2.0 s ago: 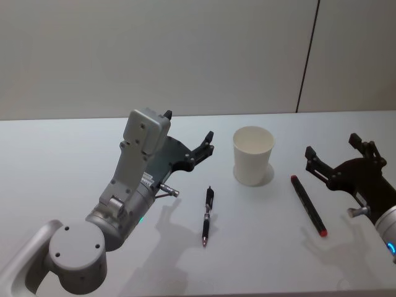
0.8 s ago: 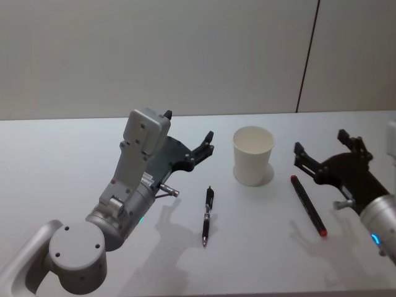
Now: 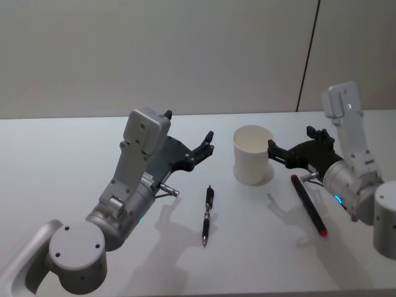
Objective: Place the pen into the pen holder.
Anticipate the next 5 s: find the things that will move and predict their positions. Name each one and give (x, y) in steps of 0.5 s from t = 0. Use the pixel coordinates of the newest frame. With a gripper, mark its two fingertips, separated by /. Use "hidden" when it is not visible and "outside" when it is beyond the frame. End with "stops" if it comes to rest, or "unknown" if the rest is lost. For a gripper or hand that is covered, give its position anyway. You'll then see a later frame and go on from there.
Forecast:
black marker with red ends: (309, 205) (309, 205) (309, 205) (309, 205) (309, 205) (309, 205) (309, 205) (309, 205) (307, 204) (305, 197) (303, 175)
robot's right gripper: (270, 145)/(307, 131) (277, 155)/(311, 141) (285, 166)/(319, 153) (283, 175)/(315, 164) (275, 181)/(307, 171) (276, 181)/(307, 172) (279, 183)/(310, 174) (284, 184)/(303, 179) (290, 186)/(296, 184) (289, 179)/(294, 177) (287, 153)/(293, 151)

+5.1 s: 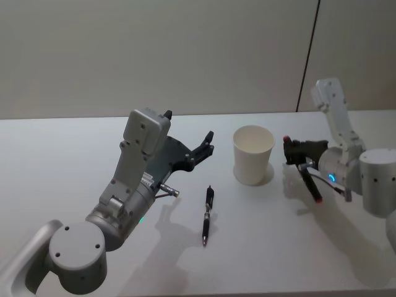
black marker with red ends: (303, 170) (299, 137) (290, 105) (275, 81) (262, 82) (256, 90) (254, 100) (252, 109) (250, 122) (247, 149) (245, 148)
robot's right gripper: (287, 146)/(292, 145) (284, 113)/(290, 111) (278, 76)/(285, 74) (262, 52)/(269, 50) (250, 54)/(256, 52) (244, 64)/(251, 62) (241, 76)/(247, 74) (241, 85)/(247, 83) (241, 91)/(248, 88) (234, 98)/(256, 91) (230, 94)/(264, 83)

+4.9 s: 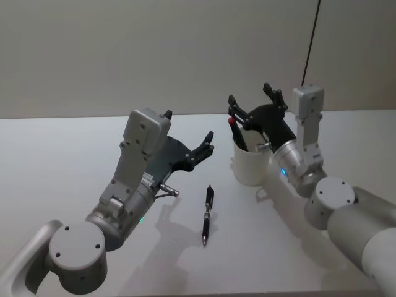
robot's left gripper: (168, 115)/(208, 135) (168, 115)/(208, 135) (168, 115)/(208, 135) (168, 115)/(208, 135) (168, 115)/(208, 135) (168, 115)/(208, 135) (168, 118)/(208, 138) (163, 132)/(202, 149) (164, 157)/(202, 171) (174, 181)/(211, 197) (176, 192)/(212, 206)
robot's right gripper: (230, 98)/(263, 86) (236, 86)/(270, 75) (256, 86)/(290, 74) (281, 95)/(315, 82) (303, 103)/(337, 89) (311, 108)/(346, 93) (314, 110)/(349, 95) stops

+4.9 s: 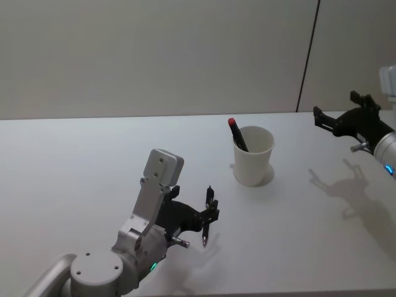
black and silver ballpoint pen: (207, 215) (207, 215) (207, 215) (207, 215) (207, 215) (207, 215) (207, 216) (208, 216) (210, 217) (206, 214) (200, 194)
robot's left gripper: (177, 191)/(213, 205) (174, 197)/(210, 210) (178, 202)/(213, 215) (183, 205)/(217, 219) (187, 209)/(220, 224) (188, 210)/(221, 224) (189, 211)/(221, 224) (199, 221)/(215, 228) (202, 233)/(210, 237) (196, 232)/(202, 235) (181, 208)/(186, 211)

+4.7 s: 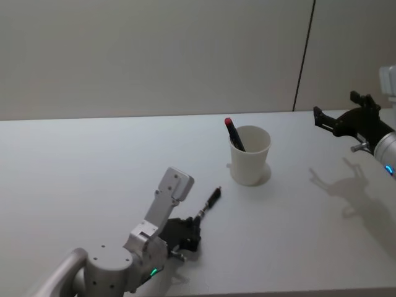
black and silver ballpoint pen: (203, 211) (197, 183) (192, 155) (199, 133) (224, 129) (254, 137) (277, 145) (285, 148) (287, 149) stops
robot's left gripper: (190, 225)/(195, 227) (179, 198)/(184, 201) (174, 174)/(179, 176) (181, 151)/(186, 154) (204, 143)/(209, 147) (229, 150)/(234, 156) (252, 159)/(256, 165) (259, 162)/(263, 168) stops
robot's right gripper: (315, 111)/(350, 96) (315, 111)/(350, 96) (315, 111)/(350, 96) (315, 111)/(350, 96) (315, 111)/(350, 96) (315, 111)/(350, 96) (315, 111)/(350, 96) (315, 111)/(350, 96) (321, 106)/(356, 92) (325, 109)/(356, 96) (323, 123)/(349, 108)

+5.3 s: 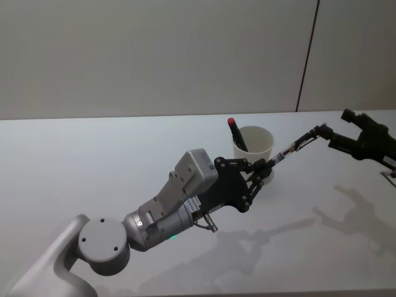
black and silver ballpoint pen: (290, 150) (290, 150) (290, 150) (290, 150) (290, 150) (290, 150) (290, 150) (290, 150) (290, 150) (290, 150) (304, 163)
robot's right gripper: (321, 131)/(343, 115) (318, 145)/(335, 126) (319, 155)/(332, 134) (322, 143)/(333, 127) (311, 138)/(319, 127) (298, 146)/(305, 137) (292, 146)/(298, 139) (292, 142)/(298, 136) (294, 136)/(298, 132) (298, 133)/(299, 132) (298, 133)/(299, 132)

